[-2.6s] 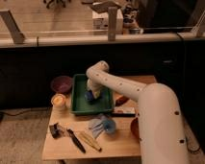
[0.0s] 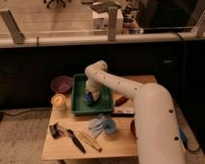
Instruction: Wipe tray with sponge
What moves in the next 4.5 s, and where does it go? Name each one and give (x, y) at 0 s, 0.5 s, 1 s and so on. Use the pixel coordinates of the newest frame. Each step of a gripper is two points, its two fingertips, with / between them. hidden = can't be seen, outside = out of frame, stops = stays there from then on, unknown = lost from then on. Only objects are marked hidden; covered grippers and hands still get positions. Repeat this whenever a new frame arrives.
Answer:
blue sponge: (90, 99) (90, 100) (93, 101) (93, 96) (91, 98) (94, 101) (91, 96) (88, 99) (90, 99) (92, 97)
robot's right gripper: (92, 98)/(90, 96) (92, 98)/(91, 96) (96, 99)/(95, 98) (98, 94)/(97, 93) (92, 96)/(91, 96) (99, 100)/(98, 99) (95, 93)/(95, 92) (89, 97)/(88, 96) (96, 98)/(95, 97) (96, 94)/(95, 93)

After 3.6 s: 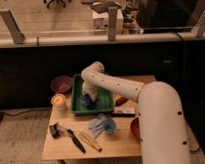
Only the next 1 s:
blue sponge: (87, 100) (90, 98) (93, 96)
robot's right gripper: (90, 98)/(89, 98) (96, 96)/(95, 96) (96, 94)/(95, 93)

